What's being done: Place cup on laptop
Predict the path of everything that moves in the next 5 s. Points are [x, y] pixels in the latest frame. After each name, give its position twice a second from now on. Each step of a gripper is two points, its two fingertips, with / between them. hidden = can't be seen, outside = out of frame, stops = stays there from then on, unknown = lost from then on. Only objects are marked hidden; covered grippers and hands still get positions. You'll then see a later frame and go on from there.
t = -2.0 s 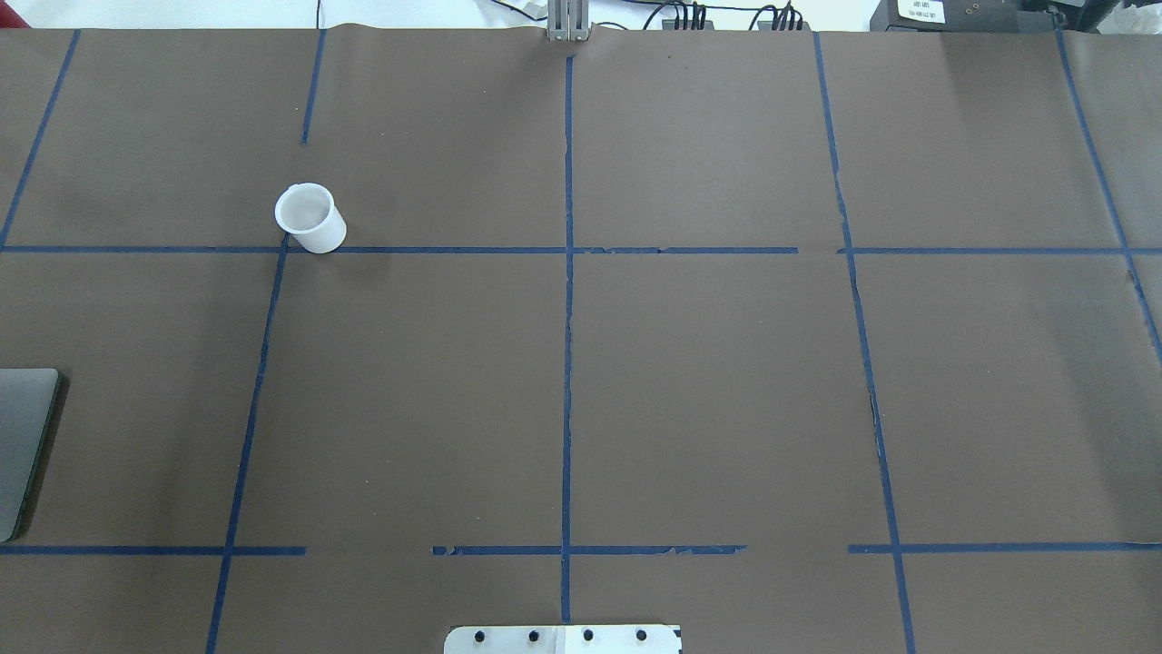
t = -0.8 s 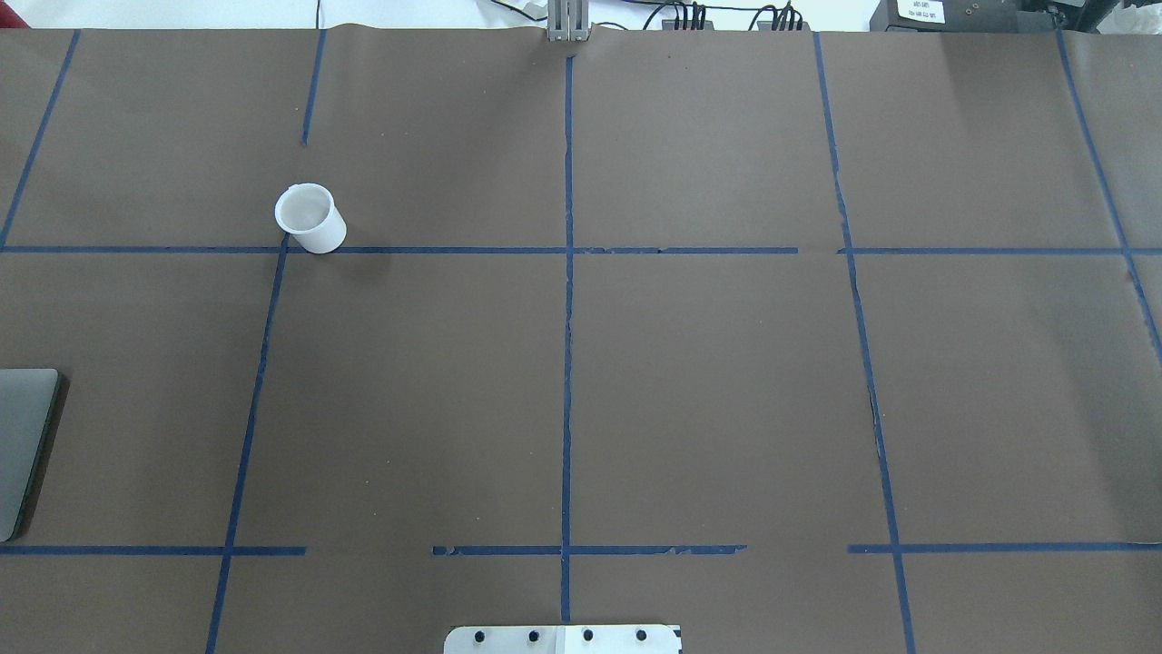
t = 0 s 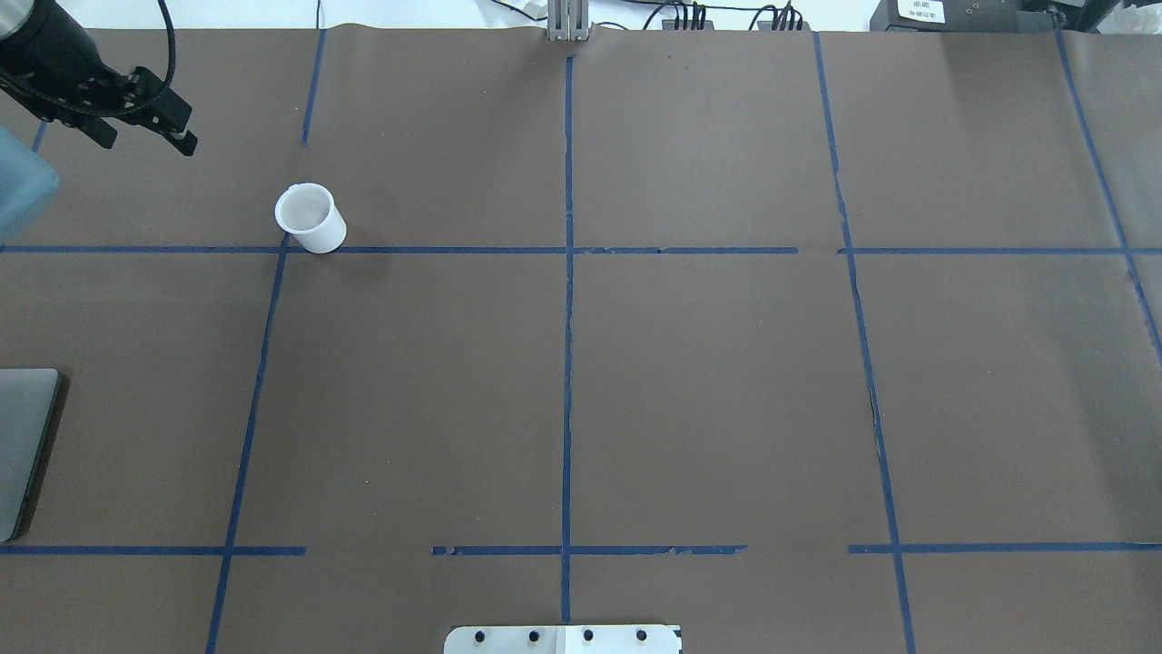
white cup: [310, 218] [310, 218] [310, 218] [310, 218] [310, 218] [310, 218] [310, 221] [305, 225] [304, 224] [241, 190] [192, 163]
robot's left gripper: [120, 140]/[193, 148] [178, 152]/[250, 150] [235, 147]/[303, 141] [267, 166]/[329, 159] [276, 193]/[338, 187] [273, 199]/[333, 194] [280, 207]/[336, 203] [292, 211]/[332, 208] [306, 205]/[317, 205] [267, 156]/[277, 154] [133, 141]/[146, 141]

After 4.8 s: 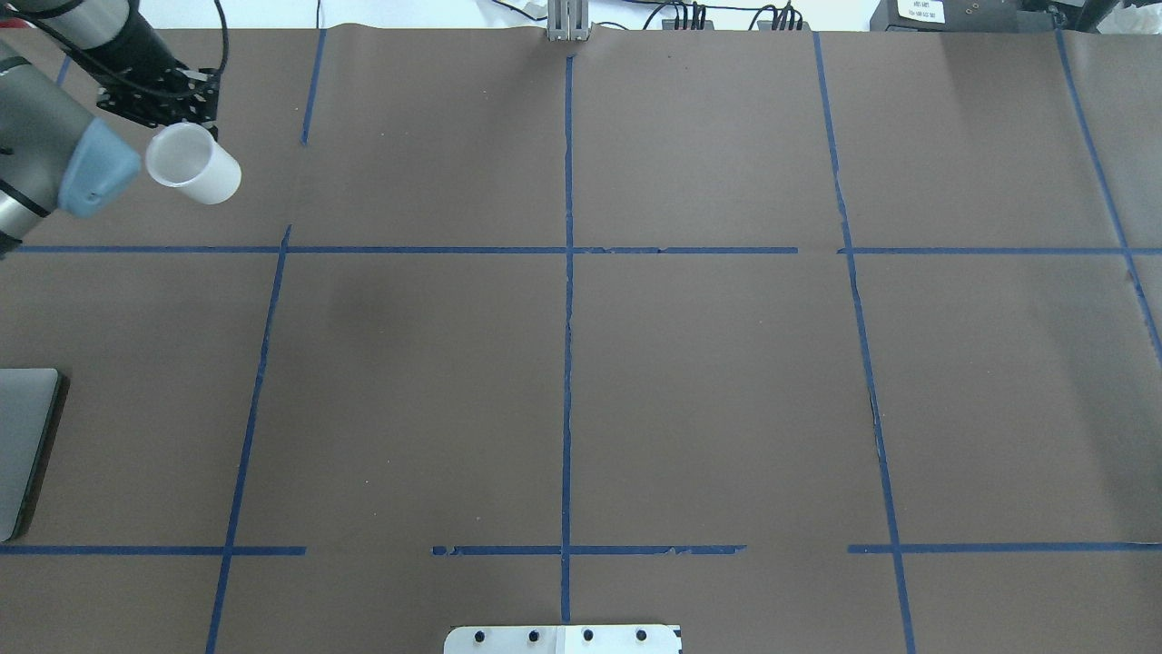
robot's left gripper: [194, 139]/[206, 138] [44, 193]/[58, 193] outside outside outside outside outside outside outside outside outside

